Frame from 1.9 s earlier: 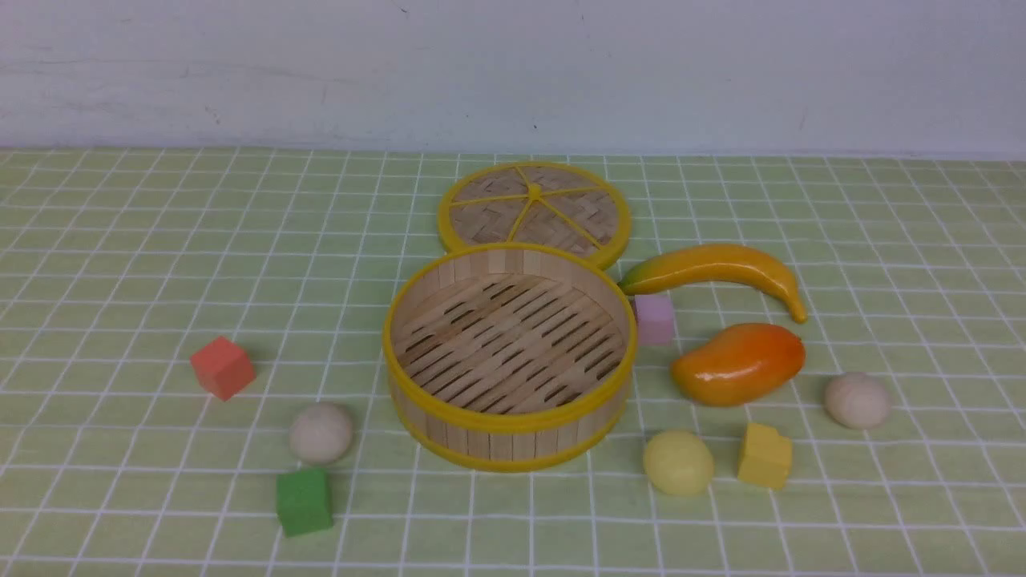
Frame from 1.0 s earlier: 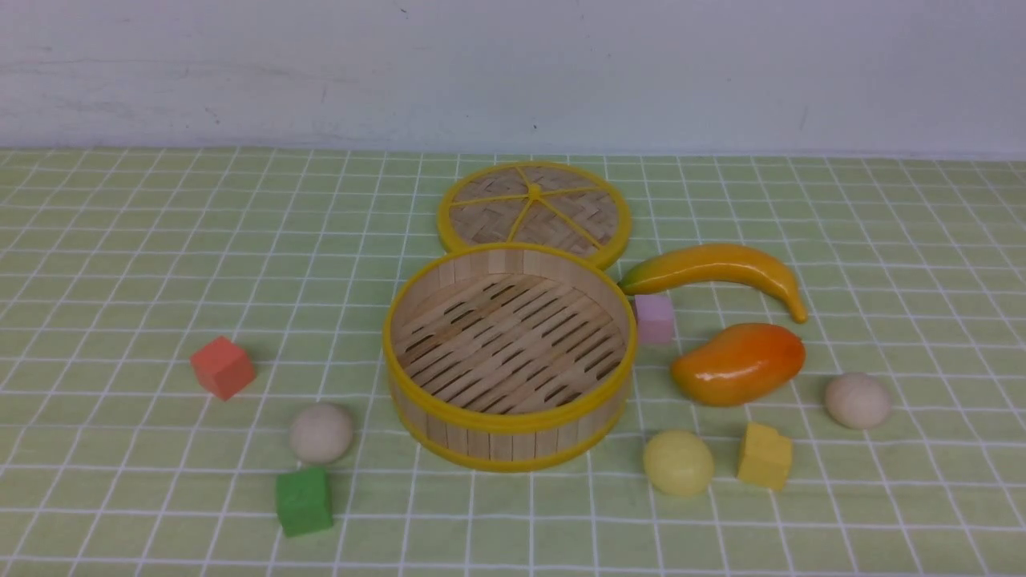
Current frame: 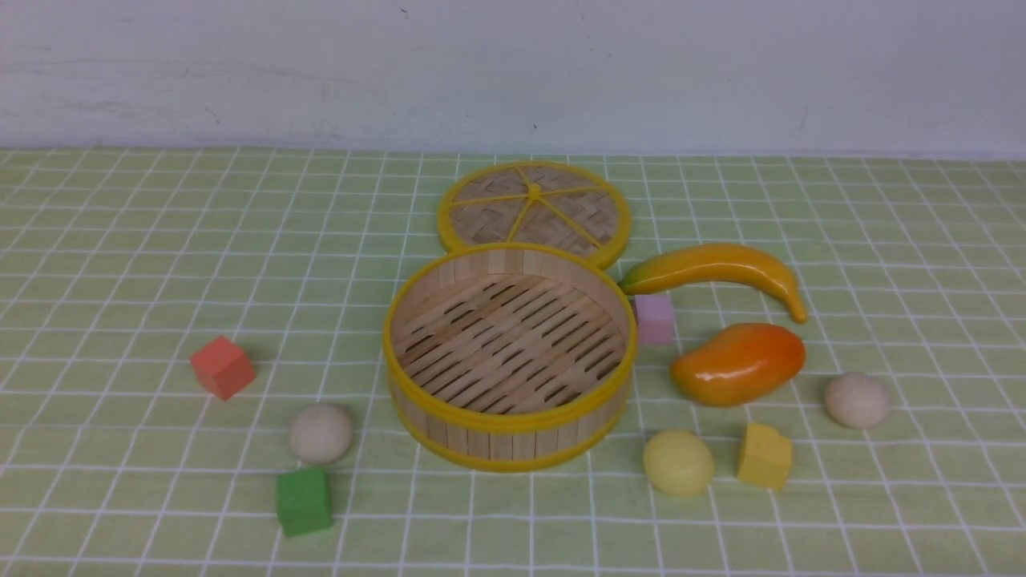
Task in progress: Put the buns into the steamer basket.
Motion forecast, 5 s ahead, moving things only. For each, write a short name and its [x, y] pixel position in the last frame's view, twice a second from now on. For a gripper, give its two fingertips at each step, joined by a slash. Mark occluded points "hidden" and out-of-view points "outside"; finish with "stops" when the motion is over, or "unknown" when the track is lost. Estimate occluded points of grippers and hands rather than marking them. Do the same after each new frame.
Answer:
robot's left gripper: outside outside outside outside [194, 377]/[226, 359] [288, 387]/[326, 383] [317, 398]/[352, 396] [323, 403]/[356, 400] [338, 404]/[339, 404] stops

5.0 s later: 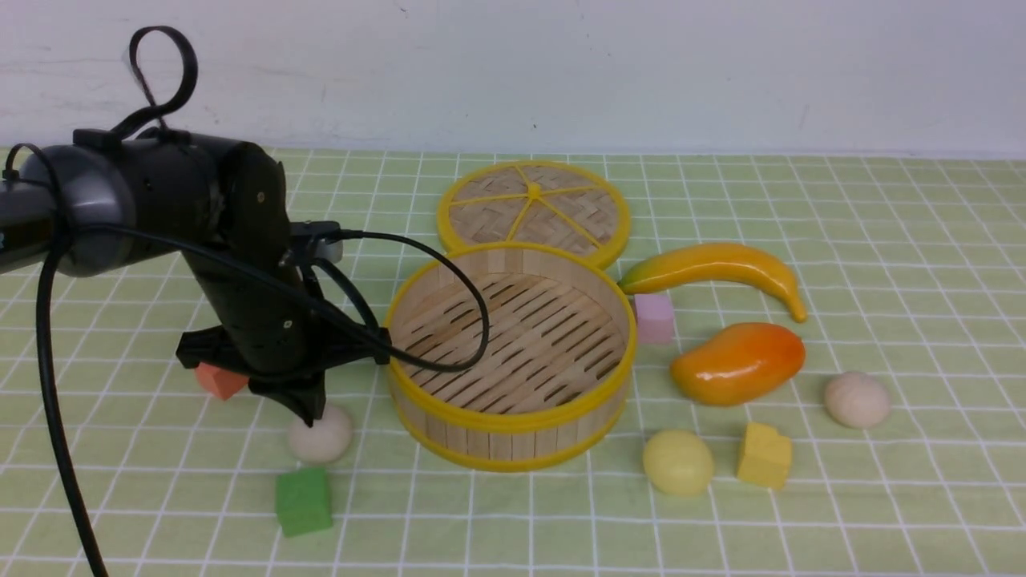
white bun: [322, 433] [322, 433] [323, 434] [324, 436] [324, 420] [344, 348] [438, 302] [459, 334] [459, 350] stops
robot's left gripper: [333, 398]/[333, 398] [319, 396]/[334, 395] [312, 400]/[345, 398] [322, 417]/[348, 416] [334, 416]/[334, 416] [349, 294]/[349, 294] [461, 244]/[461, 244] [475, 323]/[477, 322] [462, 334]/[480, 332] [410, 290]/[455, 287] [344, 59]/[365, 54]

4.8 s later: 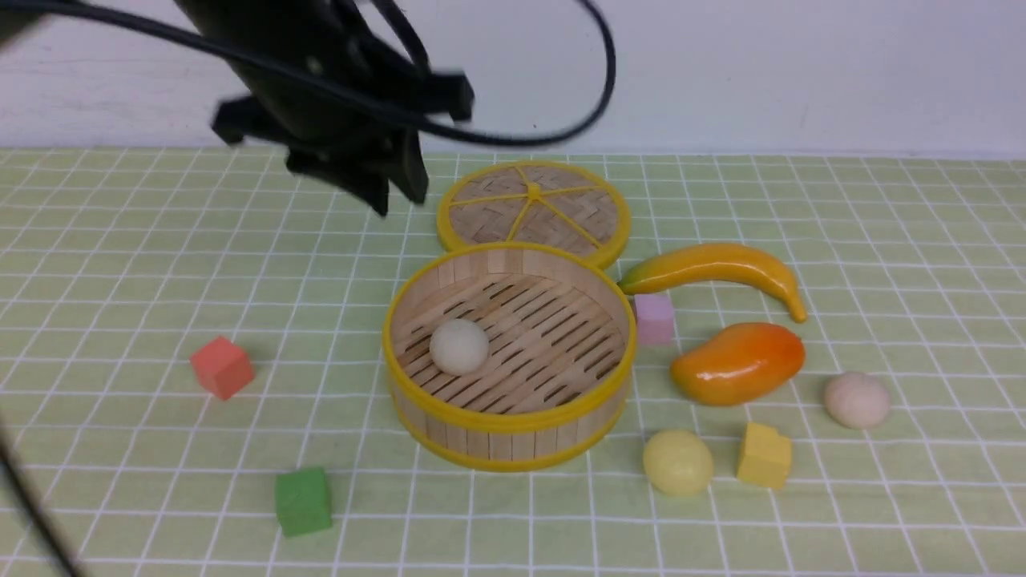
robot's left gripper: [400, 172]/[435, 166] [211, 130]/[216, 129] outside outside outside [13, 390]/[14, 390] outside outside outside stops

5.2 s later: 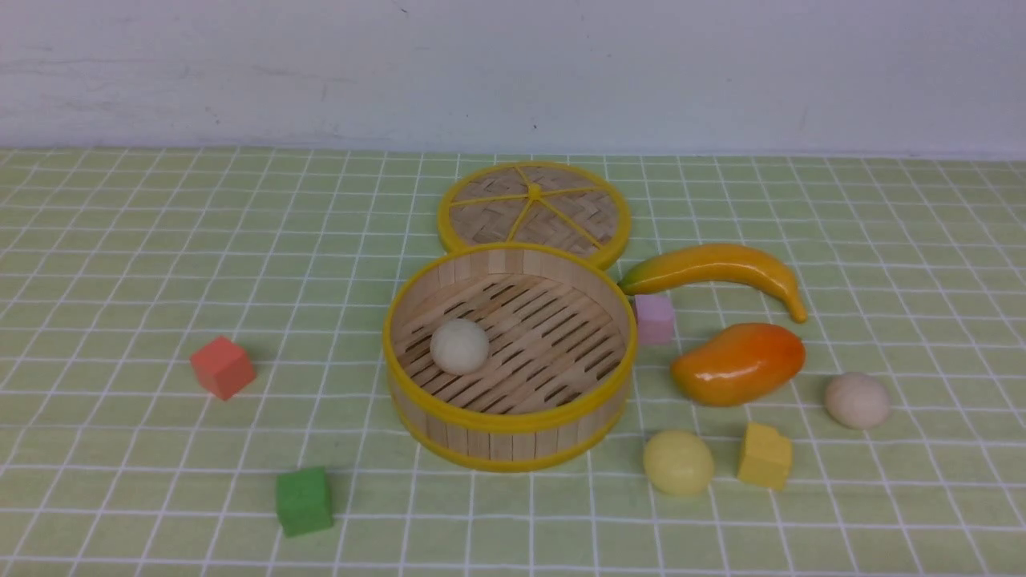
white bun: [858, 401] [858, 401] [858, 401] [858, 401] [858, 401] [858, 401] [858, 401] [858, 402] [817, 386] [716, 341] [615, 296]
robot's right gripper: outside outside outside outside outside [992, 389]/outside [935, 367]/[971, 376] [850, 375]/[879, 378] [850, 393]/[873, 395] [865, 376]/[867, 376] [640, 219]/[643, 219]

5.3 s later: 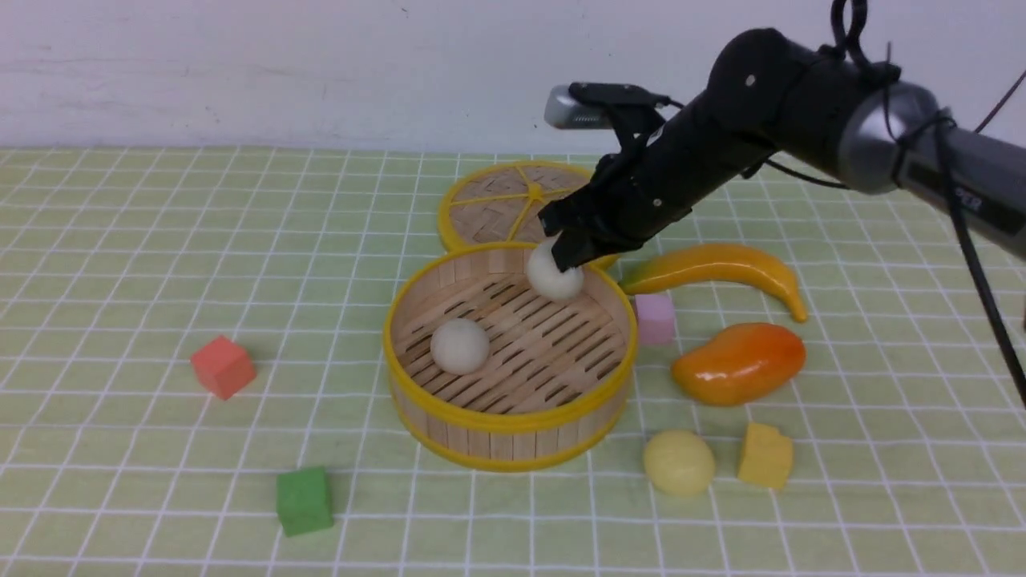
white bun: [555, 269] [564, 289] [574, 309] stops
yellow bun: [678, 462] [678, 462] [678, 462] [678, 462] [678, 462] [677, 461] [680, 460] [669, 428] [584, 305] [517, 340] [521, 364]
robot's right gripper: [562, 256]/[564, 255] [573, 297]/[577, 296] [566, 313]/[590, 309] [613, 299]/[656, 289] [675, 473]/[719, 457] [664, 452]/[704, 437] [670, 450]/[685, 445] [684, 432]/[686, 431] [573, 268]/[575, 268] [517, 342]/[520, 342] [521, 358]/[538, 353]

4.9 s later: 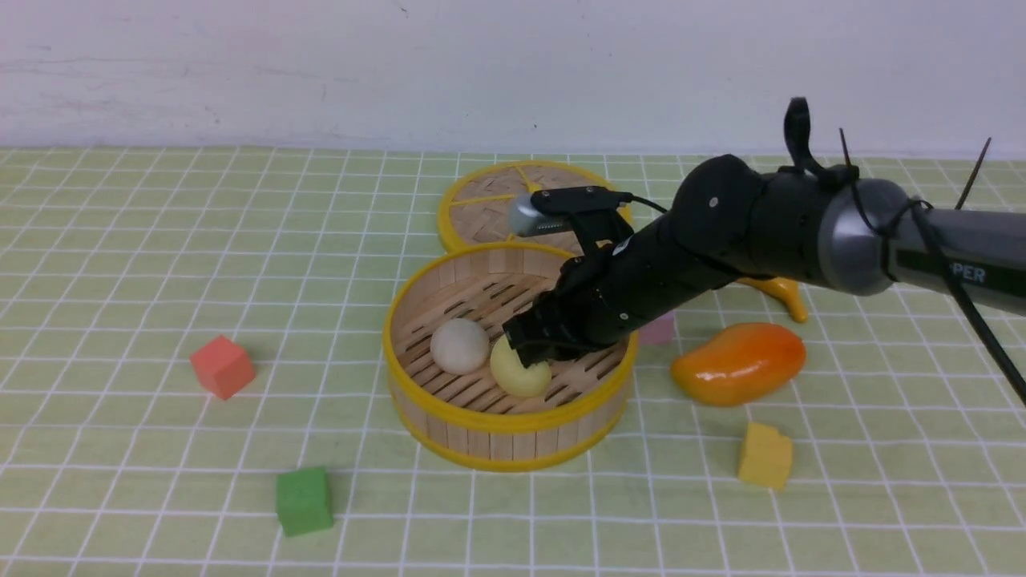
robot's right gripper: [521, 356]/[531, 353] [542, 354]/[580, 334] [647, 329]/[671, 317] [659, 332]/[659, 332] [808, 376]/[808, 376] [833, 418]/[835, 417] [975, 367]/[978, 366] outside outside outside outside

